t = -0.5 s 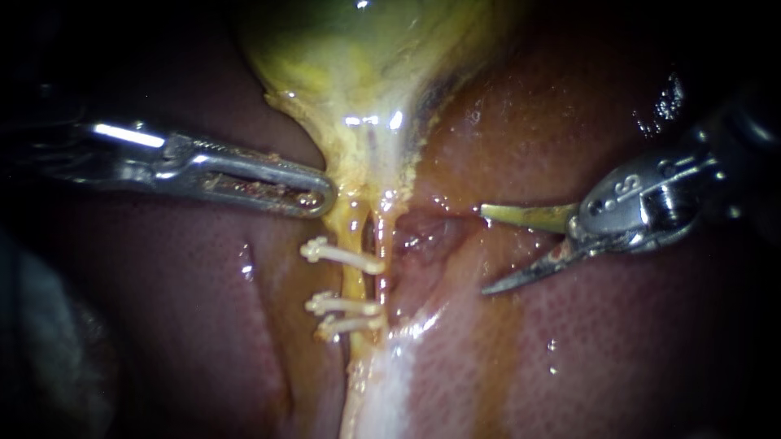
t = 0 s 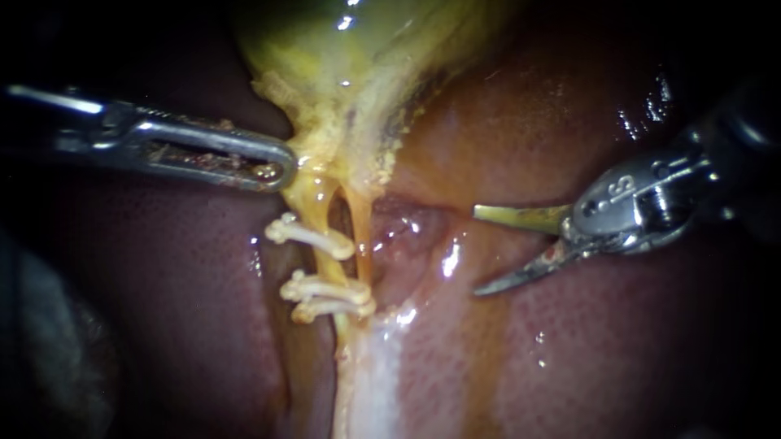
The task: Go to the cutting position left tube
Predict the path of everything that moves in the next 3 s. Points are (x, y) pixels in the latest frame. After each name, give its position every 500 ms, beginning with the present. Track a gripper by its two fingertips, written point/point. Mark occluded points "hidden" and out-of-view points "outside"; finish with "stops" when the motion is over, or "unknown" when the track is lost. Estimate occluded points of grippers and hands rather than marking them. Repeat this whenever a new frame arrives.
yellow tube with white clips: (330, 268) (328, 268) (327, 268) (327, 268) (325, 270) (320, 271) (311, 271)
right gripper: (473, 211)/(473, 293) (410, 227)/(402, 307) (347, 243)/(331, 321) (333, 245)/(318, 322) (293, 254)/(288, 326) (253, 254)/(247, 320) (226, 245)/(215, 309)

